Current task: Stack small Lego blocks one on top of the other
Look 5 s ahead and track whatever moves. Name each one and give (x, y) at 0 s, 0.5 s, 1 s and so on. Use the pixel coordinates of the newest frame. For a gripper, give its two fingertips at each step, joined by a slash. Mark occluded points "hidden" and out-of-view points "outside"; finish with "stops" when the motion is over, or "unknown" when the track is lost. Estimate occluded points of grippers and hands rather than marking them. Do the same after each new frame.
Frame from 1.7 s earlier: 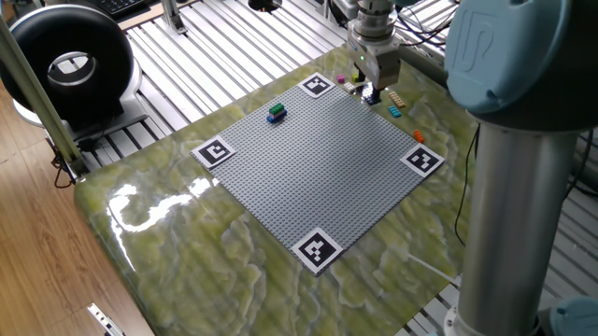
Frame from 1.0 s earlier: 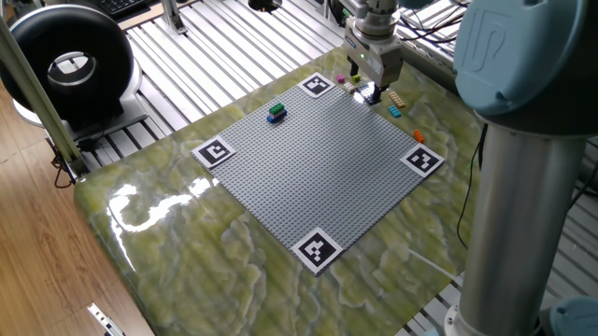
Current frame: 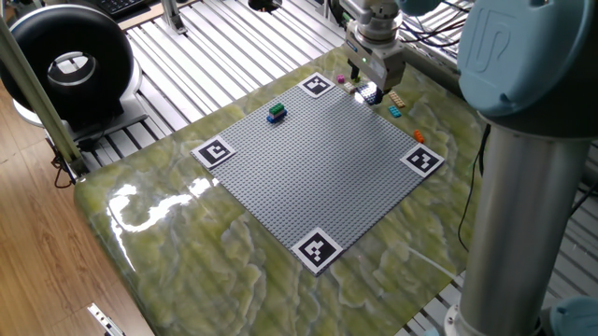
gripper: (369, 101)/(348, 79) (370, 102)/(350, 82) (370, 102)/(354, 85) (371, 105)/(350, 82) (370, 105)/(349, 82) (368, 102)/(352, 85) (369, 102)/(353, 85) (369, 102)/(354, 86) (369, 102)/(354, 86) (368, 102)/(355, 88) (365, 98)/(360, 92)

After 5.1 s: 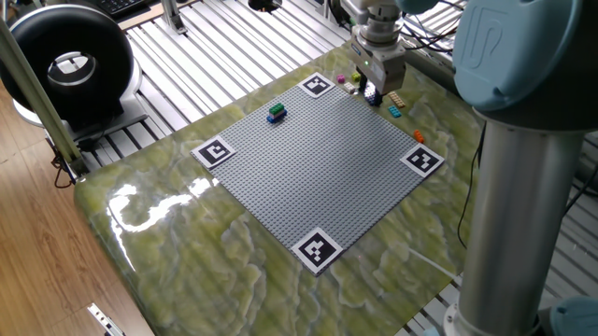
dark blue Lego plate: (371, 94) (371, 94) (372, 94) (364, 90) (351, 90) (349, 90) (354, 87) stops
gripper: (365, 97)/(361, 92) (364, 95)/(363, 93) (365, 94)/(364, 92) (358, 89)/(358, 87) (344, 91)/(345, 89) (344, 90)/(345, 89) (352, 87)/(354, 86) stops

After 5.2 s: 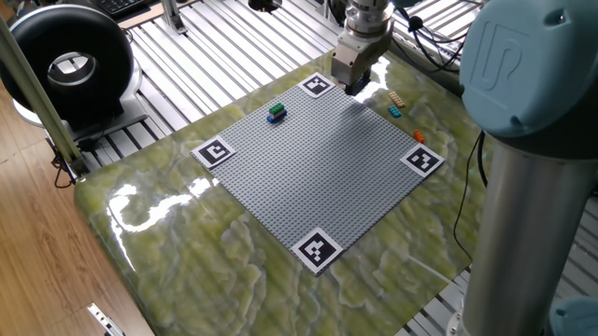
dark blue Lego plate: (357, 85) (355, 85) (345, 84) (317, 83) (299, 82) (298, 81) (288, 83) (273, 92) (272, 100) (276, 102) (276, 103)
gripper: (354, 86)/(355, 84) (352, 86)/(354, 84) (341, 84)/(343, 83) (313, 83)/(316, 81) (292, 83)/(294, 82) (295, 81)/(297, 79) (285, 83)/(288, 81) (268, 92)/(270, 91) (269, 100)/(271, 98) (272, 102)/(275, 101) (272, 103)/(275, 102)

